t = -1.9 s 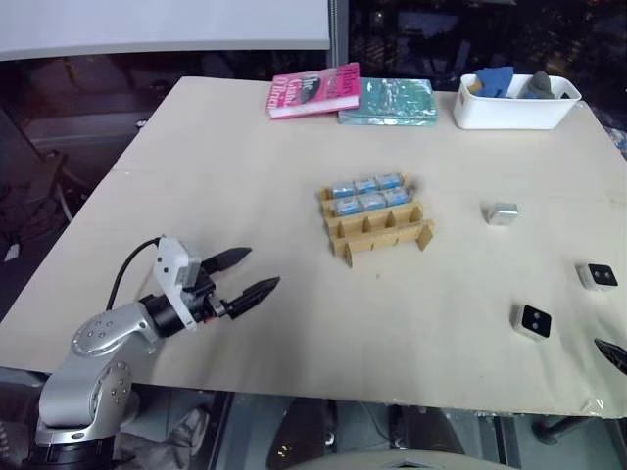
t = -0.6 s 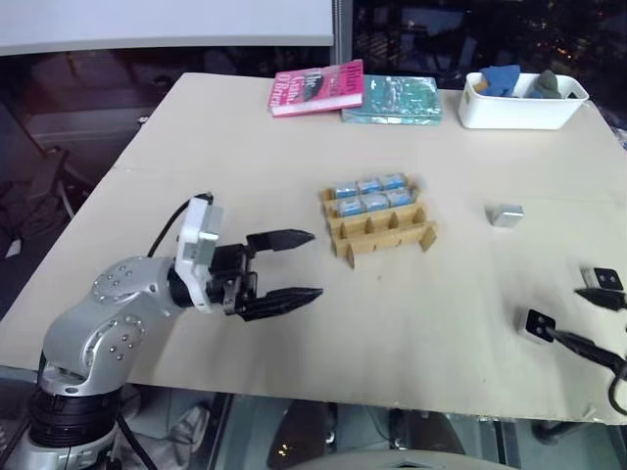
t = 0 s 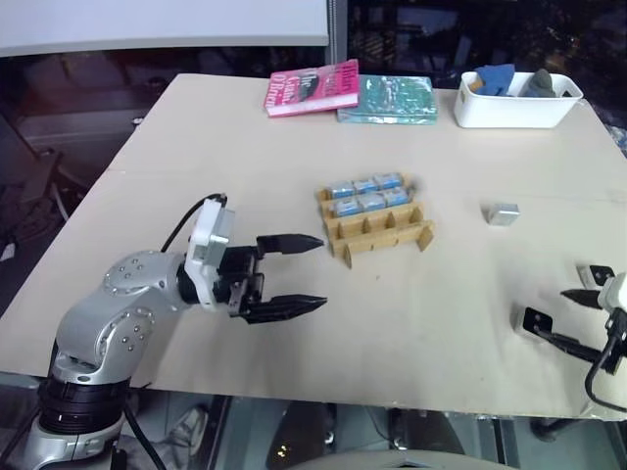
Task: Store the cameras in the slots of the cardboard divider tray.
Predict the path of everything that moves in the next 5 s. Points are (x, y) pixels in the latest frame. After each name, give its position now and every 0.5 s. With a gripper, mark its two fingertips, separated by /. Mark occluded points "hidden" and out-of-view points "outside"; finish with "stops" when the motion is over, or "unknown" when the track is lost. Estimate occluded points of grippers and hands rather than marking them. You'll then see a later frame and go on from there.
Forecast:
silver cube camera: (597, 276) (597, 276) (600, 278) (598, 276) (531, 251) (465, 226) (444, 215) (437, 208) (425, 195) (415, 194) (413, 197)
left gripper: (324, 243)/(328, 300) (322, 246)/(328, 303) (319, 247)/(327, 304) (320, 245)/(328, 302) (352, 232)/(368, 269) (383, 219)/(407, 237) (406, 210)/(429, 221) (423, 205)/(433, 210) (415, 190)/(423, 195) (410, 189)/(416, 195) (410, 193)/(414, 201)
right gripper: (534, 330)/(559, 293) (573, 272)/(609, 253) (577, 281)/(609, 262) (575, 280)/(607, 267) (513, 260)/(538, 238) (450, 241)/(468, 209) (430, 232)/(447, 197) (423, 228)/(444, 193) (424, 237)/(455, 193) (466, 266)/(508, 226) (487, 284)/(536, 247)

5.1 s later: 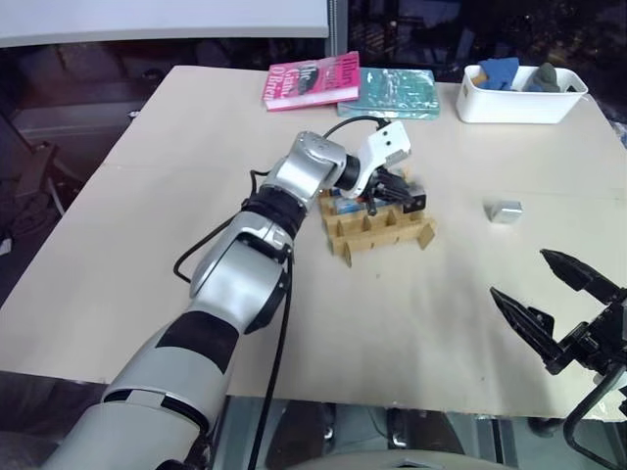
silver cube camera: (413, 198) (411, 202) (410, 212) (407, 214) (406, 215) (406, 215) (406, 215) (406, 215) hidden hidden (406, 215)
silver cube camera: (533, 322) (533, 322) (533, 322) (533, 322) (533, 322) (533, 322) (533, 322) (533, 322) (493, 280) (443, 235) (437, 220)
left gripper: (410, 194)/(414, 202) (408, 197)/(411, 207) (397, 192)/(410, 220) (382, 193)/(398, 228) (371, 221)/(387, 261) (362, 240)/(377, 283) (360, 242)/(375, 286) (362, 242)/(378, 287) (382, 228)/(400, 257) (407, 211)/(427, 219) (416, 217)/(438, 224)
right gripper: (490, 287)/(540, 251) (491, 286)/(543, 249) (499, 296)/(548, 258) (517, 318)/(559, 281) (539, 332)/(572, 298) (531, 338)/(553, 303) (528, 339)/(549, 304) (526, 333)/(542, 306) (486, 295)/(503, 269) (435, 251)/(456, 220) (426, 239)/(448, 206)

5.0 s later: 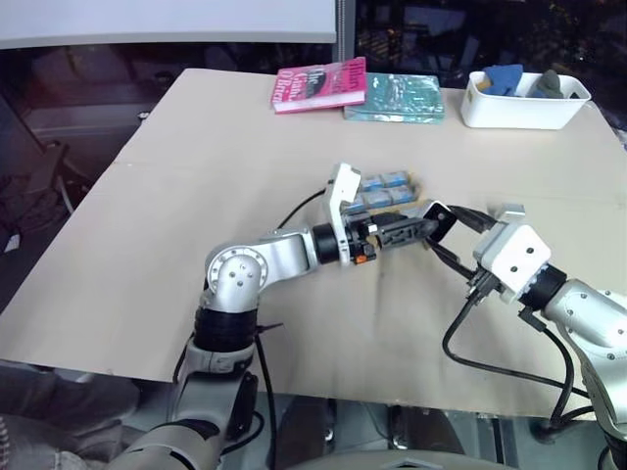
silver cube camera: (437, 220) (436, 221) (397, 197) (362, 210) (383, 202) (384, 215) (376, 214) stops
silver cube camera: (508, 213) (508, 213) (508, 213) (508, 213) (508, 213) (508, 213) (508, 213) (508, 213) (508, 213) (494, 212) (469, 210)
left gripper: (416, 217)/(438, 224) (426, 217)/(435, 223) (390, 194)/(398, 199) (358, 204)/(364, 211) (379, 198)/(384, 205) (380, 211)/(385, 220) (375, 155)/(391, 186) (343, 192)/(373, 215) (331, 204)/(364, 226) (336, 200)/(368, 222) (343, 191)/(375, 212)
right gripper: (426, 239)/(448, 206) (422, 238)/(446, 207) (436, 256)/(475, 215) (480, 286)/(518, 246) (488, 288)/(530, 249) (489, 295)/(534, 255) (472, 273)/(517, 238) (486, 219)/(527, 209) (485, 214)/(525, 209) (471, 214)/(508, 206) (448, 216)/(483, 201)

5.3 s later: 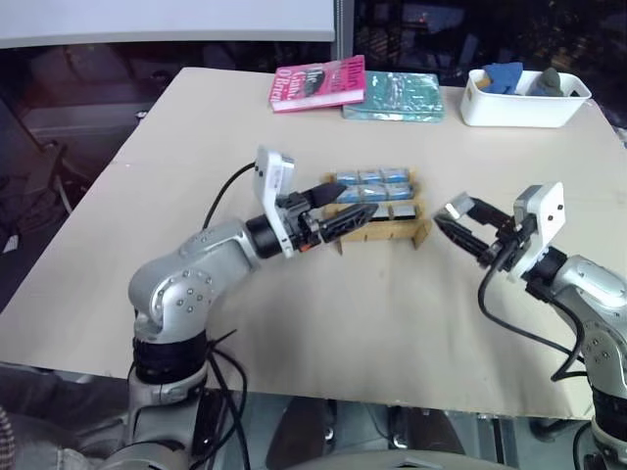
silver cube camera: (455, 209) (438, 214) (432, 220) (424, 224) (424, 222) (423, 219) (413, 207) (364, 175) (348, 195) (350, 209) (351, 212)
left gripper: (348, 186)/(379, 206) (369, 188)/(398, 208) (381, 196)/(411, 223) (391, 203)/(422, 235) (403, 205)/(425, 228) (414, 206)/(428, 221) (409, 195)/(419, 203) (356, 161)/(364, 167) (344, 180)/(351, 188) (348, 194)/(354, 203) (350, 197)/(355, 206)
right gripper: (434, 217)/(467, 199) (420, 226)/(448, 203) (416, 235)/(438, 208) (412, 242)/(428, 211) (412, 238)/(429, 208) (411, 234)/(430, 206) (412, 236)/(438, 203) (434, 266)/(468, 225) (462, 287)/(501, 248) (467, 287)/(508, 251) (465, 290)/(507, 253)

